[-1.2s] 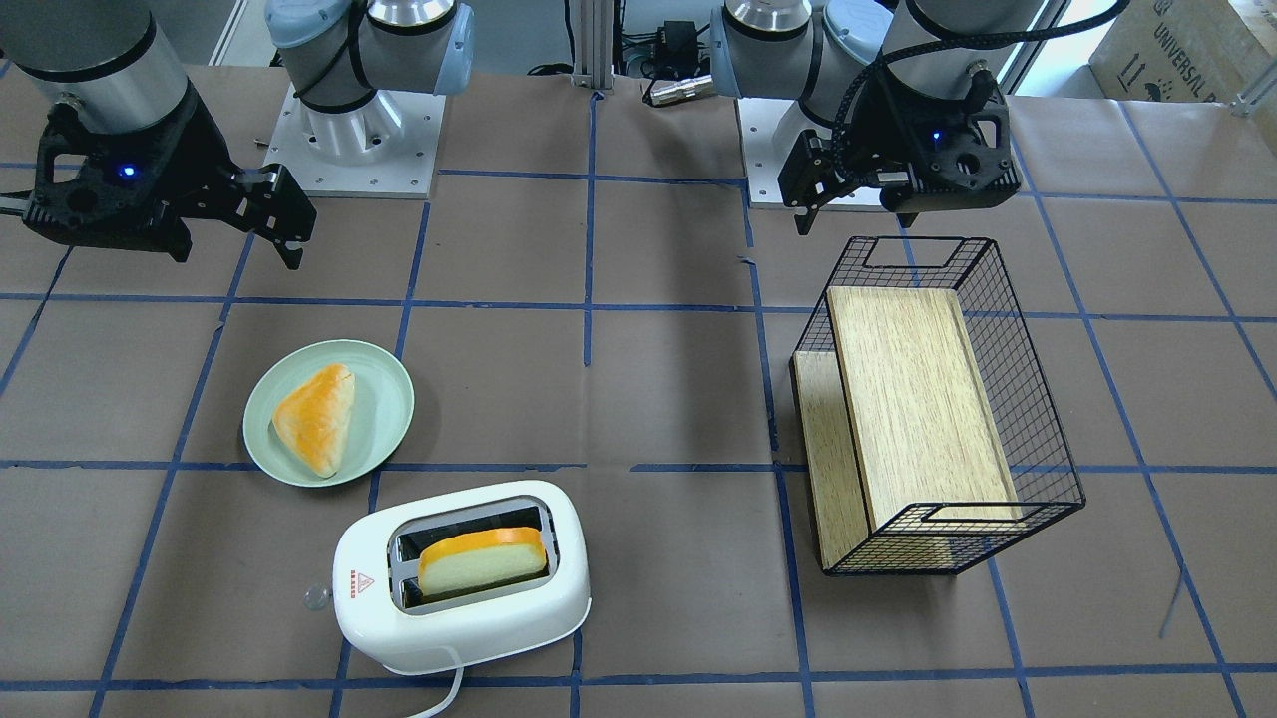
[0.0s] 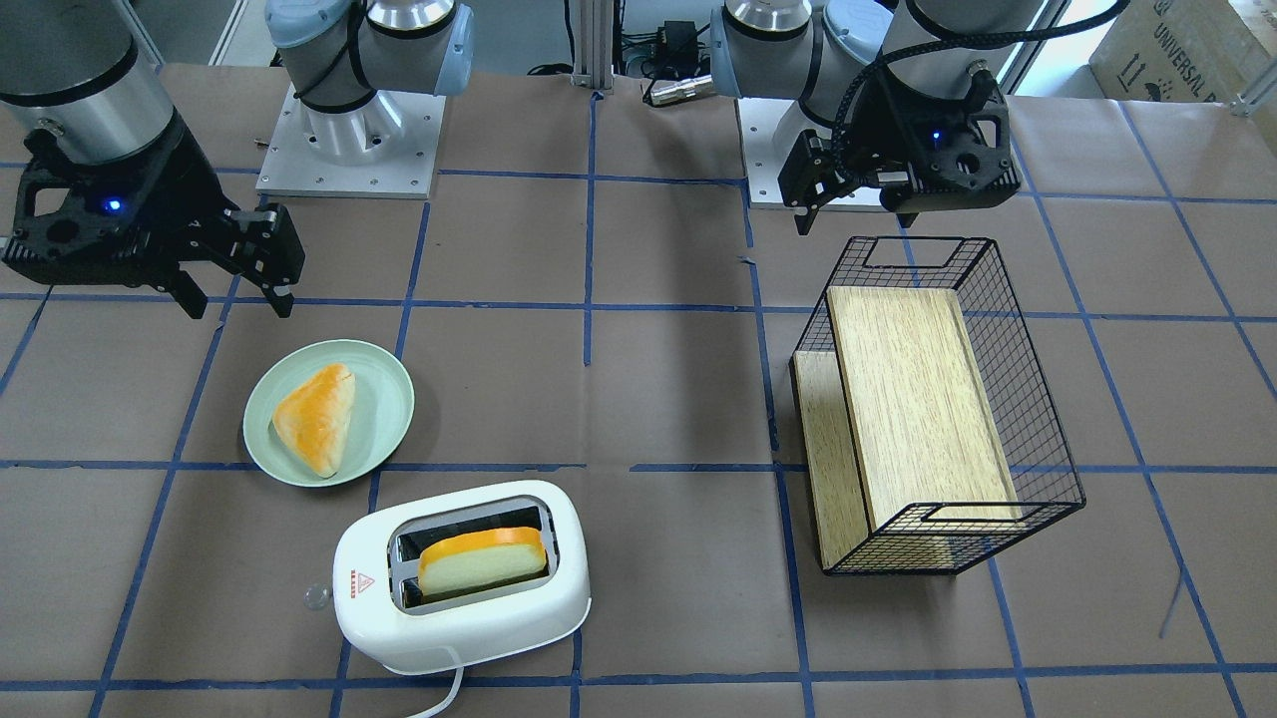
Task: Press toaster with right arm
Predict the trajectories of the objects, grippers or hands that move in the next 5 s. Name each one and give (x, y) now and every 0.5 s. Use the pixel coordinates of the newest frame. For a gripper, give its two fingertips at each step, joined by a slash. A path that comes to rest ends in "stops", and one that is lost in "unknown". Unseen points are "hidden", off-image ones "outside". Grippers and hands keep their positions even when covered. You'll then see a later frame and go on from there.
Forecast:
robot's right gripper: (293, 308)/(200, 308) (230, 392)/(225, 393) (225, 506)/(225, 506) (258, 570)/(258, 570) (259, 622)/(259, 622) (299, 604)/(299, 604) (307, 603)/(306, 603) (306, 604)/(306, 604) (309, 605)/(308, 605) stops

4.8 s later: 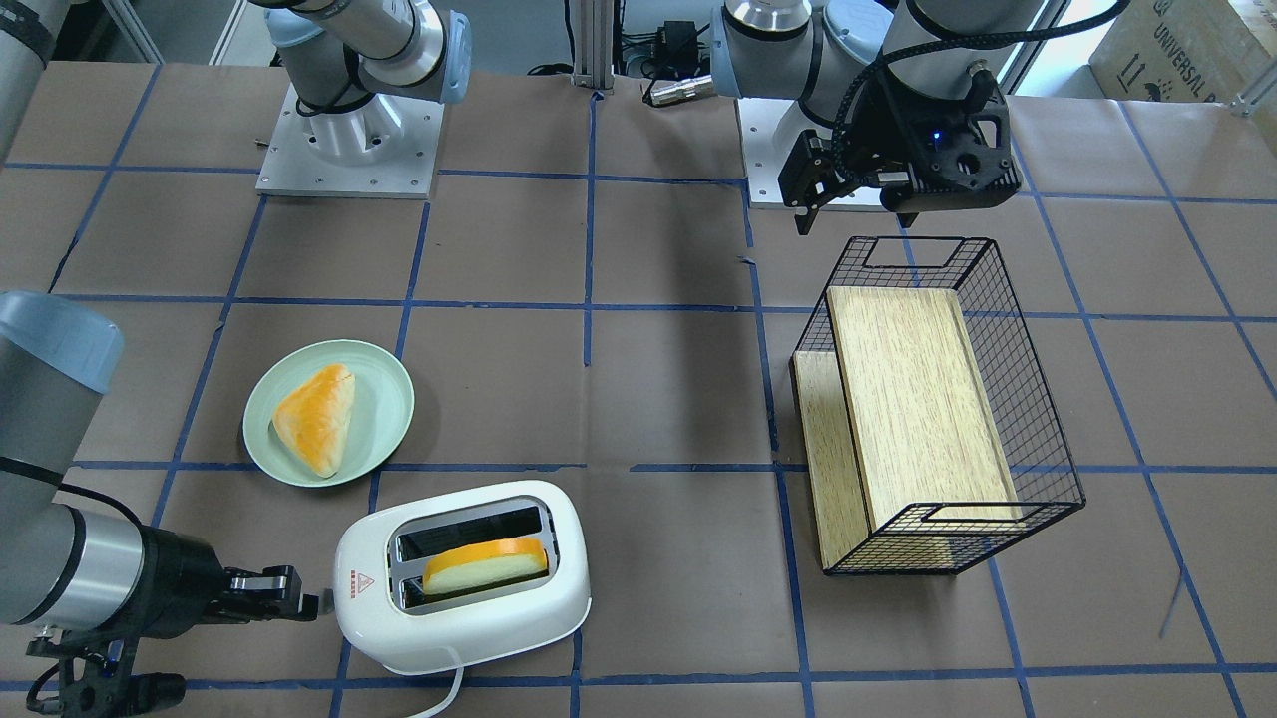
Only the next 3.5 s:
robot's right gripper: (316, 610)/(316, 610) (320, 613)/(319, 613) (323, 616)/(323, 616) (322, 627)/(322, 627) (257, 641)/(245, 643) (212, 580)/(108, 596) (303, 366)/(187, 384) (321, 261)/(213, 272)

